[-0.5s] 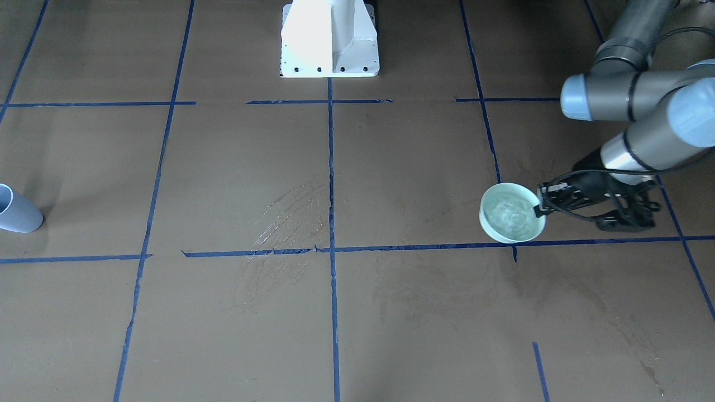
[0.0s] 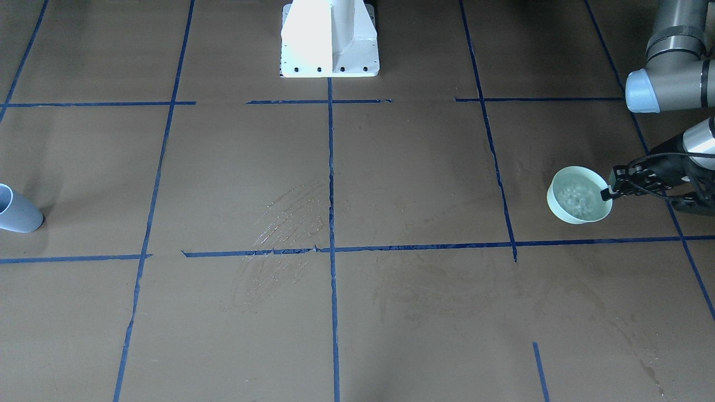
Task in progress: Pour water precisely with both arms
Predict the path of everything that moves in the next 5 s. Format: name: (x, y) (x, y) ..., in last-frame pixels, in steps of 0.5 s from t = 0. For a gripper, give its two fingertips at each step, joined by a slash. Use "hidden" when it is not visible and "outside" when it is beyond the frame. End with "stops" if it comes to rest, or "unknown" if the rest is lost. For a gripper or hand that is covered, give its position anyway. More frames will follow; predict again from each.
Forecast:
pale green bowl: (579, 195) (590, 192) (601, 188) (600, 187) (593, 188) (586, 189) stops
robot's left gripper: (602, 198)/(601, 198) (621, 182)/(621, 182) (626, 186)/(625, 186) (624, 190)/(623, 190) (613, 189)/(612, 189) (606, 190)/(605, 190) (604, 194)/(600, 193) (622, 196)/(592, 191) (667, 198)/(632, 192) outside/(704, 179) outside

